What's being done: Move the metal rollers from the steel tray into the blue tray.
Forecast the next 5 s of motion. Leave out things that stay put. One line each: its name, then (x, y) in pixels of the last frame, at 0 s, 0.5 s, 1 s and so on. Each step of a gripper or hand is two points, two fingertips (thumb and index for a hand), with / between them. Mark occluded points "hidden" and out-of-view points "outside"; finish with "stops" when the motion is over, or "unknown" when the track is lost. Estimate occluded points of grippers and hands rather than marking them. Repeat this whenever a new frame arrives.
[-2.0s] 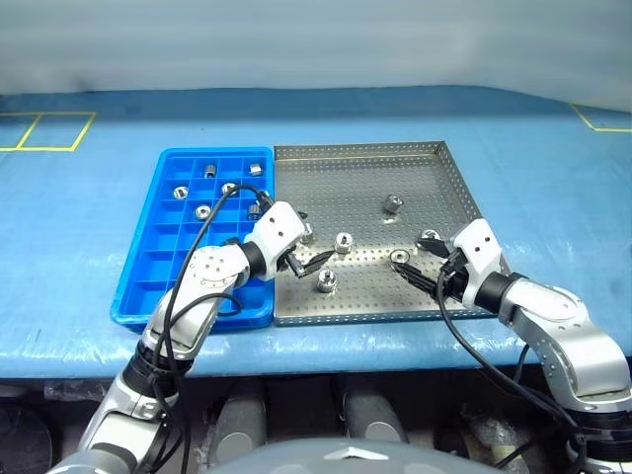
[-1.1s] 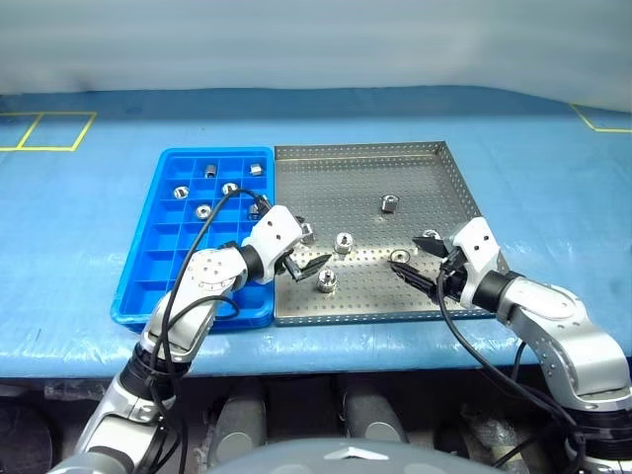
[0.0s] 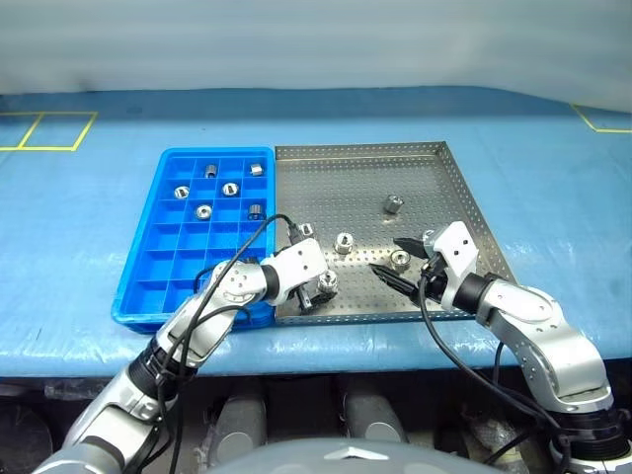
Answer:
metal roller: (327, 281) (326, 281) (323, 276) hidden hidden hidden hidden (208, 220) (190, 225) (176, 231) (173, 233)
metal roller: (306, 233) (304, 233) (303, 233) (317, 234) (335, 234) (352, 236) (347, 236) (343, 235) (325, 234) (313, 234) (310, 235)
metal roller: (344, 243) (342, 243) (342, 243) hidden hidden hidden hidden (376, 252) (361, 246) (350, 244) (348, 243)
metal roller: (393, 203) (390, 203) (390, 203) (406, 209) (426, 216) (447, 224) (442, 221) (436, 218) (414, 210) (400, 205) (397, 205)
metal roller: (430, 239) (428, 238) (428, 238) (443, 246) (463, 257) (483, 268) (478, 264) (472, 261) (451, 249) hidden hidden
blue compartment tray: (202, 236) (200, 237) (200, 237) (217, 233) (237, 228) (257, 223) (251, 224) (244, 225) (223, 230) (209, 233) (206, 235)
left gripper: (318, 263)/(337, 292) (325, 275)/(333, 289) (324, 269)/(331, 281) (286, 251)/(296, 262) (239, 232)/(253, 239) (201, 216)/(223, 222) (225, 201)/(256, 210) (249, 187)/(289, 197) (296, 198)/(332, 216) (302, 209)/(327, 226) (304, 217)/(330, 239)
right gripper: (393, 240)/(369, 264) (393, 240)/(369, 264) (390, 238)/(365, 262) (368, 238)/(347, 265) (343, 238)/(327, 269) (324, 240)/(311, 273) (337, 238)/(321, 270) (349, 237)/(332, 267) (376, 241)/(354, 269) (385, 243)/(361, 270) (383, 242)/(358, 268)

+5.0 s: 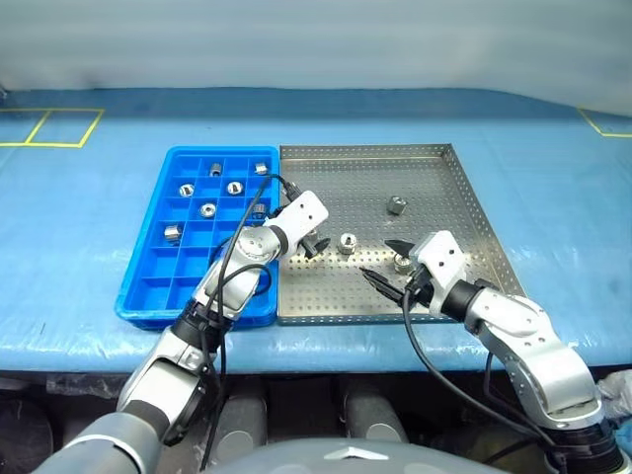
metal roller: (173, 233) (163, 237) (158, 240) (155, 242) (155, 242) (155, 242) (167, 236) hidden (212, 217) hidden (179, 229)
metal roller: (310, 235) (303, 236) (297, 235) (293, 234) (294, 233) (295, 232) (280, 222) hidden hidden hidden (163, 287)
metal roller: (348, 243) (339, 242) (336, 242) (333, 241) (333, 241) (333, 241) (343, 243) hidden hidden hidden (354, 245)
metal roller: (403, 263) (395, 259) (390, 258) (387, 257) (387, 257) (387, 257) hidden (422, 270) (436, 275) (439, 276) hidden
metal roller: (397, 205) (387, 203) (382, 201) (378, 200) (379, 200) (379, 200) (391, 203) (419, 212) (434, 218) (438, 220) (409, 210)
metal roller: hidden (422, 237) (418, 236) (415, 235) (415, 235) (416, 235) (429, 240) (453, 253) (468, 261) (472, 264) (446, 249)
blue compartment tray: (206, 235) (197, 237) (193, 239) (190, 241) (190, 241) (190, 241) (201, 236) (228, 228) (243, 226) (247, 225) (219, 231)
left gripper: (304, 217)/(330, 239) (299, 222)/(322, 244) (295, 224)/(313, 239) (292, 224)/(305, 233) (295, 224)/(308, 234) (297, 223)/(311, 234) (287, 213)/(301, 223) (202, 224)/(220, 229) (190, 251)/(209, 255) (215, 217)/(260, 225) (301, 215)/(333, 238)
right gripper: (383, 242)/(358, 268) (381, 244)/(356, 268) (380, 244)/(353, 268) (379, 244)/(352, 268) (378, 244)/(351, 268) (377, 245)/(351, 269) (352, 242)/(329, 271) (319, 252)/(302, 284) (314, 253)/(299, 286) (319, 251)/(302, 283) (361, 247)/(338, 271)
gloved human hand: (606, 413)/(598, 395) (601, 393)/(589, 380) (613, 370)/(600, 352) (625, 351)/(612, 326) (623, 353)/(613, 334) (622, 355)/(615, 342) (623, 367)/(622, 346) outside outside outside outside

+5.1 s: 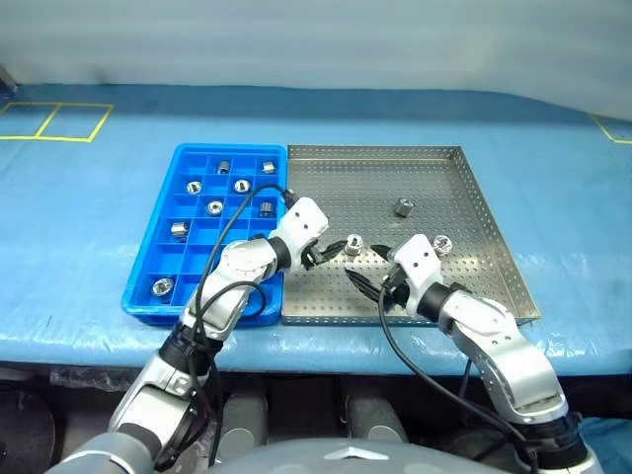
metal roller: (179, 229) (172, 232) (168, 234) (165, 236) (174, 232) (186, 226) (182, 226) (179, 226) (179, 224) (183, 222) (184, 221)
metal roller: (163, 287) (156, 291) (152, 294) (148, 296) hidden hidden hidden (155, 286) (154, 282) hidden hidden
metal roller: (354, 245) (348, 243) (345, 243) (343, 242) (295, 233) (238, 226) (227, 233) (216, 240) (205, 233) (196, 235) hidden
metal roller: (403, 207) (396, 205) (393, 203) (389, 202) (398, 205) (411, 209) (409, 209) (407, 209) (410, 209) (414, 211) (415, 211)
metal roller: (440, 246) (434, 242) (431, 240) (428, 238) (435, 242) (446, 249) (444, 248) (442, 247) (445, 248) (450, 250) (450, 251)
blue compartment tray: (213, 232) (206, 235) (203, 236) (199, 237) (208, 235) (220, 231) stops
left gripper: (318, 214)/(348, 241) (329, 222)/(353, 246) (335, 229)/(352, 248) (341, 235)/(352, 250) (290, 227)/(305, 239) (230, 223)/(248, 231) (219, 231)/(237, 237) (207, 238)/(226, 243) (194, 229)/(218, 234) (183, 231)/(210, 236) (177, 226)/(214, 228)
right gripper: (369, 246)/(345, 269) (375, 248)/(349, 271) (375, 249)/(349, 273) (375, 251)/(350, 275) (360, 253)/(338, 278) (344, 256)/(325, 283) stops
gloved human hand: outside outside outside (592, 317)/(576, 298) (600, 327)/(584, 307) (612, 342)/(596, 320) (610, 339)/(594, 318) (607, 337)/(592, 316) (610, 340)/(594, 319) (615, 345)/(600, 324) (616, 346)/(600, 324)

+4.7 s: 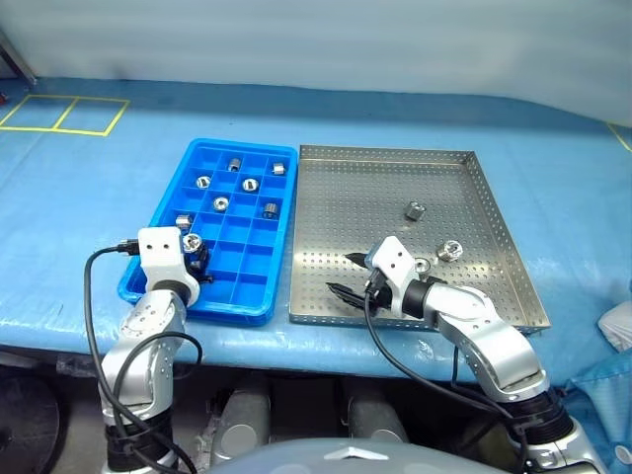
metal roller: (184, 221) (184, 221) (182, 222) (188, 224) (187, 226) (182, 229) (176, 232) (170, 235) stops
metal roller: hidden hidden (157, 277) (164, 281) hidden hidden (161, 291) (154, 296) stops
metal roller: (192, 243) hidden hidden (196, 257) hidden hidden (197, 261) (190, 265) stops
metal roller: (422, 267) (422, 267) (420, 267) (421, 267) hidden hidden (407, 262) (395, 261) (378, 243) (343, 242) (333, 243)
metal roller: (415, 211) (415, 211) (413, 211) (415, 211) (412, 210) (407, 208) (401, 206) (394, 204) hidden hidden hidden
blue compartment tray: (216, 229) (216, 229) (215, 230) (221, 230) (221, 231) (216, 233) (210, 234) (204, 237) stops
left gripper: (181, 240)/(205, 245) (175, 216)/(219, 216) (213, 235)/(257, 245) (237, 242)/(277, 259) (252, 230)/(289, 246) (290, 225)/(322, 248) (337, 236)/(365, 271) (344, 243)/(370, 280) (342, 245)/(367, 281) (321, 232)/(349, 263) (305, 225)/(334, 254)
right gripper: (345, 255)/(326, 283) (345, 255)/(326, 283) (347, 257)/(327, 284) (350, 259)/(330, 284) (353, 250)/(331, 275) (373, 243)/(356, 261) (408, 241)/(401, 250) (407, 248)/(394, 258) (400, 251)/(383, 264) (397, 250)/(376, 260) (370, 240)/(347, 249)
gloved human hand: (616, 346)/(600, 324) (616, 346)/(600, 324) (615, 345)/(599, 322) (617, 347)/(602, 323) (614, 344)/(598, 320) (601, 329)/(582, 308) (525, 241)/(490, 231) (427, 233)/(410, 229) (386, 239)/(370, 233) (364, 220)/(344, 206) (493, 274)/(471, 250)

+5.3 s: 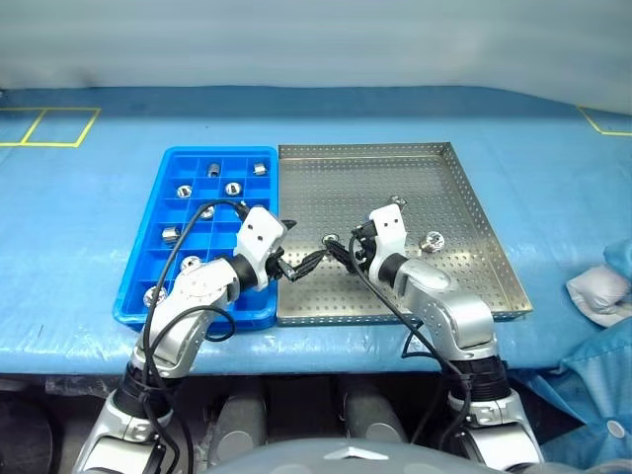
metal roller: (171, 235) (175, 233) (180, 231) (196, 225) (212, 218) (203, 222) (194, 225) (178, 232) stops
metal roller: (155, 296) (158, 294) (162, 291) hidden hidden hidden (174, 284) (161, 292) stops
metal roller: (191, 265) (195, 264) (198, 261) (212, 255) (228, 250) (220, 253) (212, 256) (197, 263) stops
metal roller: (331, 243) (332, 246) (317, 225) (289, 214) (264, 220) (257, 224) (250, 228) (236, 233) stops
metal roller: (397, 203) (399, 205) (404, 207) (421, 213) (439, 220) (430, 216) (421, 212) (403, 206) (404, 207) (405, 208) (413, 203)
metal roller: (432, 242) (436, 243) (441, 245) (457, 254) (476, 266) hidden hidden (438, 244) (432, 236) (421, 214) hidden
blue compartment tray: (204, 236) (208, 235) (213, 233) (229, 230) (246, 227) (237, 229) (228, 231) (212, 234) stops
left gripper: (297, 222)/(327, 251) (294, 227)/(324, 255) (276, 234)/(309, 260) (251, 243)/(289, 262) (239, 249)/(281, 262) (280, 236)/(318, 257) (321, 223)/(355, 252) (337, 226)/(368, 257) (335, 228)/(365, 260) (330, 228)/(361, 259) (328, 229)/(359, 260)
right gripper: (351, 232)/(325, 242) (340, 237)/(318, 247) (324, 217)/(304, 228) (297, 206)/(277, 220) (286, 211)/(267, 225) (343, 212)/(323, 223) (399, 214)/(380, 222) (431, 222)/(418, 229) (429, 225)/(415, 236) (421, 226)/(409, 234) (416, 224)/(403, 235)
gloved human hand: (592, 318)/(570, 288) (598, 324)/(573, 291) (603, 331)/(578, 298) (615, 347)/(596, 317) (626, 364)/(615, 336) (618, 355)/(603, 328) (610, 345)/(591, 320) (488, 218)/(464, 206) (441, 229)/(430, 222) (426, 216)/(421, 204) (424, 204)/(414, 194)

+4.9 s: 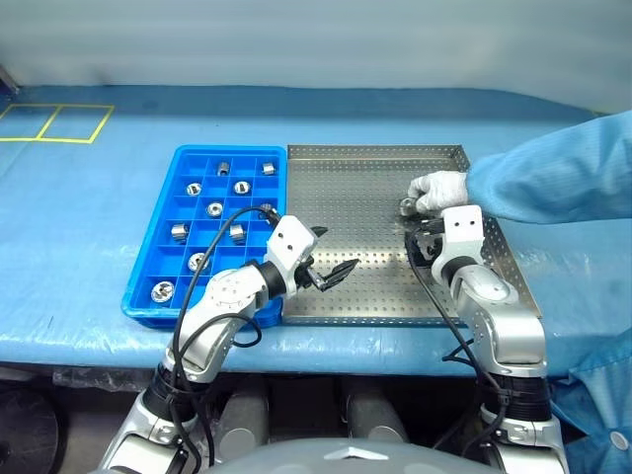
metal roller: (179, 232) (178, 232) (178, 232) (178, 232) (178, 231) (181, 231) (183, 230) (185, 229) (214, 217) (243, 211) (258, 208)
metal roller: (162, 292) (162, 292) (161, 292) (161, 292) (162, 292) (164, 291) (165, 289) (167, 288) hidden (217, 263) (230, 259)
metal roller: (197, 263) (197, 263) (197, 263) (196, 263) (197, 263) (199, 261) (201, 261) (203, 260) (229, 250) (254, 244) (267, 241)
metal roller: (237, 233) (237, 233) (236, 233) (236, 233) (237, 233) (239, 233) (240, 231) (242, 230) (269, 225) (295, 223) (308, 223)
metal roller: (408, 206) (392, 212) (366, 223) (340, 234) (342, 235) (342, 233) (332, 230) (322, 227) (270, 240) (262, 265) hidden
metal roller: hidden hidden hidden hidden (481, 270) (440, 253) hidden hidden (466, 284) (495, 305) (509, 317)
blue compartment tray: (212, 234) (212, 234) (212, 234) (211, 234) (212, 234) (214, 234) (216, 233) (219, 232) (248, 226) (275, 223) (289, 223)
left gripper: (328, 229)/(359, 260) (323, 228)/(355, 258) (318, 227)/(349, 256) (312, 225)/(344, 254) (292, 222)/(325, 248) (280, 223)/(313, 248) (273, 229)/(308, 254) (266, 235)/(302, 260) (210, 265)/(250, 281) (194, 278)/(233, 291) (231, 265)/(272, 282)
right gripper: (418, 224)/(406, 234) (414, 225)/(400, 235) (412, 227)/(395, 236) (410, 228)/(391, 236) (370, 225)/(345, 235) (345, 220)/(321, 232) (334, 218)/(313, 231) (323, 217)/(305, 230) (270, 230)/(254, 248) (264, 256)/(247, 275) (287, 240)/(265, 268)
gloved human hand: (418, 208)/(409, 196) (408, 201)/(397, 191) (388, 197)/(376, 188) (368, 194)/(354, 185) (447, 260)/(430, 242) (463, 278)/(439, 262) (515, 310)/(493, 294) (566, 341)/(548, 326) (600, 383)/(583, 365) (622, 422)/(611, 401) (629, 439)/(622, 419)

